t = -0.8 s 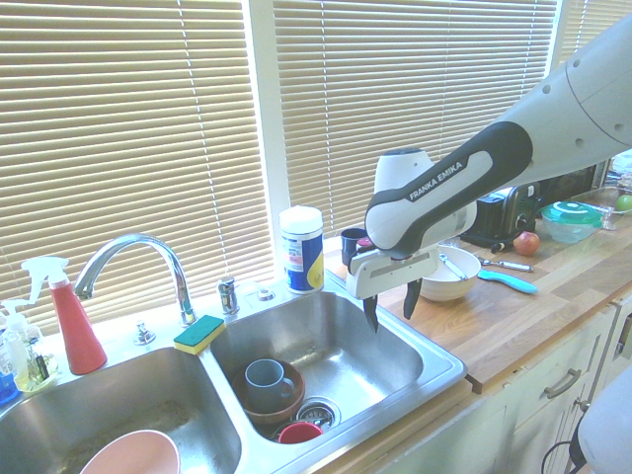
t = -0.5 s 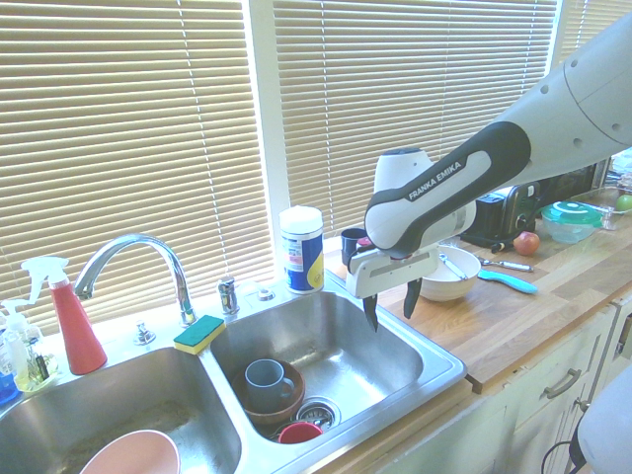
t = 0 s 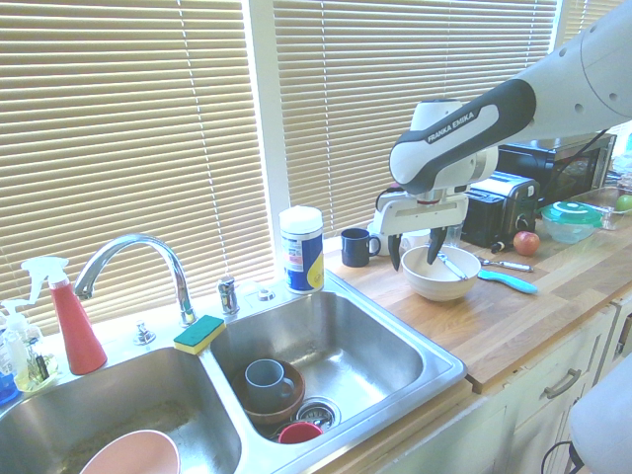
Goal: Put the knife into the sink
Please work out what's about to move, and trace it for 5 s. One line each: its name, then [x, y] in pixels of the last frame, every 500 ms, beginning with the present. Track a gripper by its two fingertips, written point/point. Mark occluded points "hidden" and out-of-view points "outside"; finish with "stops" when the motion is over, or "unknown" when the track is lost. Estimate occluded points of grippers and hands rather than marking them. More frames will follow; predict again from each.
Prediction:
silver knife: [449, 264] [449, 264] [449, 264] [449, 264] [448, 264] [446, 265] [406, 288] [364, 313] [322, 339] [328, 377] [325, 393]
robot gripper: [397, 271]/[431, 265] [432, 267]/[464, 262] [438, 275]/[469, 270] [438, 278]/[465, 274] [445, 279]/[459, 276] [445, 279]/[455, 276] [406, 303]/[416, 299] [365, 329]/[374, 325] [323, 355]/[332, 351] [327, 392]/[335, 387] [325, 405]/[333, 401]

